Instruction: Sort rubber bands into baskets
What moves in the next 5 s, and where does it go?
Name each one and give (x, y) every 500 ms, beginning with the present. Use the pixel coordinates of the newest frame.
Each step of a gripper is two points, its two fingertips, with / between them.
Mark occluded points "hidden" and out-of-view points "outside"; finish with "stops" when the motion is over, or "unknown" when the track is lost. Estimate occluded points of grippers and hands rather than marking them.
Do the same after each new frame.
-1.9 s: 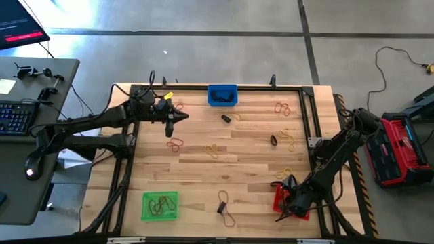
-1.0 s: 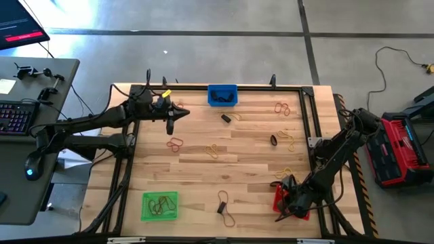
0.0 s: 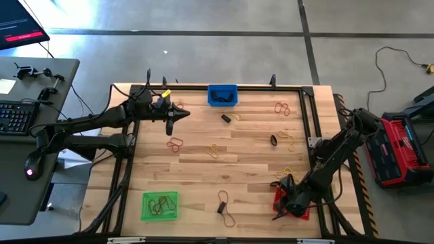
robot's left gripper: (190, 113)/(190, 113) (193, 121)/(193, 121) (196, 121)/(196, 121) (196, 120)/(196, 120) (197, 127)/(197, 127) (198, 137)/(198, 137) (188, 141)/(188, 141) (173, 138)/(173, 138) (171, 137)/(171, 137) (170, 138)/(171, 141) (171, 137)/(172, 141)
robot's right gripper: (285, 206)/(285, 206) (289, 198)/(289, 198) (268, 172)/(268, 172) (263, 144)/(263, 144) (258, 146)/(258, 146) (256, 155)/(256, 155) (251, 154)/(251, 154) (245, 146)/(245, 146) stops

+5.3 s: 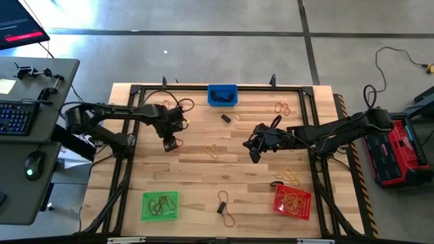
red rubber band: (175, 144) (175, 144) (176, 144) hidden (177, 164) (168, 186) hidden hidden hidden hidden hidden
robot's left gripper: (171, 140)/(172, 144) (173, 145)/(174, 149) (174, 146)/(174, 146) (179, 144)/(179, 144) (180, 161)/(180, 161) (164, 194)/(164, 194) (165, 206)/(165, 206) (169, 206)/(169, 206) (164, 208)/(164, 211) (166, 200)/(167, 206) (181, 170)/(182, 172)

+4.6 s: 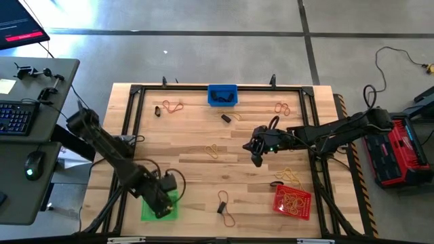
robot's left gripper: (167, 196)/(169, 201) (184, 167)/(184, 167) (198, 155)/(198, 155) (198, 143)/(198, 143) (200, 133)/(200, 133) stops
robot's right gripper: (243, 147)/(243, 147) (243, 147)/(243, 147) (248, 137)/(248, 137) (275, 135)/(278, 134) (288, 140)/(292, 137) (288, 138)/(292, 136) (284, 135)/(288, 133) (283, 133)/(288, 131) (284, 141)/(289, 139) (279, 130)/(279, 130) (274, 122)/(274, 122)

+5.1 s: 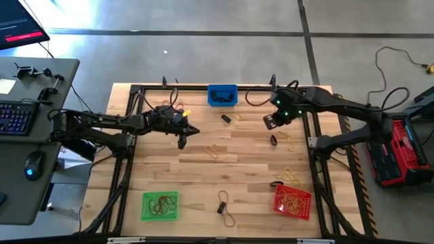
robot's right gripper: (274, 124)/(274, 124) (273, 145)/(273, 145) (273, 153)/(273, 153) (282, 161)/(282, 161) (286, 138)/(286, 138) (289, 139)/(294, 136) (288, 133)/(294, 132) (286, 136)/(291, 134) (287, 138)/(287, 138) (285, 136)/(285, 136) (288, 146)/(288, 146)

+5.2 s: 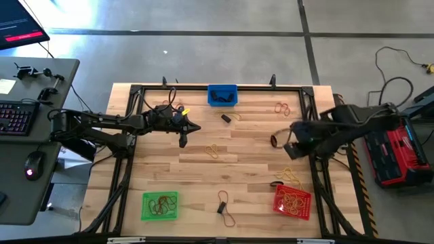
robot's right gripper: (292, 157)/(292, 157) (300, 184)/(300, 184) (303, 192)/(303, 192) (303, 196)/(303, 196) (300, 195)/(300, 195) (292, 200)/(292, 200) (294, 201)/(294, 201) (294, 203)/(295, 203) (294, 206)/(298, 202) (295, 206)/(295, 206) (285, 179)/(285, 179)

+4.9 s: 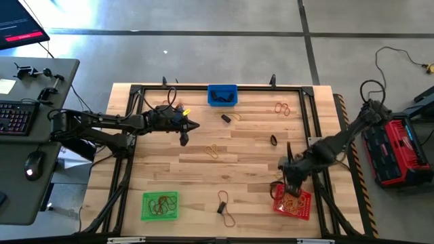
red rubber band: (173, 106) hidden hidden hidden (173, 106) (173, 106) (175, 107) (174, 110) (175, 127) (171, 155) (168, 176)
robot's left gripper: (200, 126)/(200, 126) (198, 124)/(198, 124) (193, 118)/(193, 118) (178, 115)/(180, 117) (172, 111)/(176, 114) (172, 109)/(176, 113) (174, 113)/(175, 114) (178, 112)/(178, 112) (175, 123)/(175, 123) (173, 149)/(173, 149) (166, 176)/(166, 176)
robot's right gripper: (288, 185)/(288, 185) (268, 157)/(268, 157) (245, 132)/(245, 131) (245, 121)/(248, 118) (247, 114)/(250, 111) (248, 113)/(250, 110) (248, 113)/(250, 111) (247, 113)/(249, 110) (247, 114)/(247, 114) (246, 117)/(246, 117) (244, 119)/(244, 119)

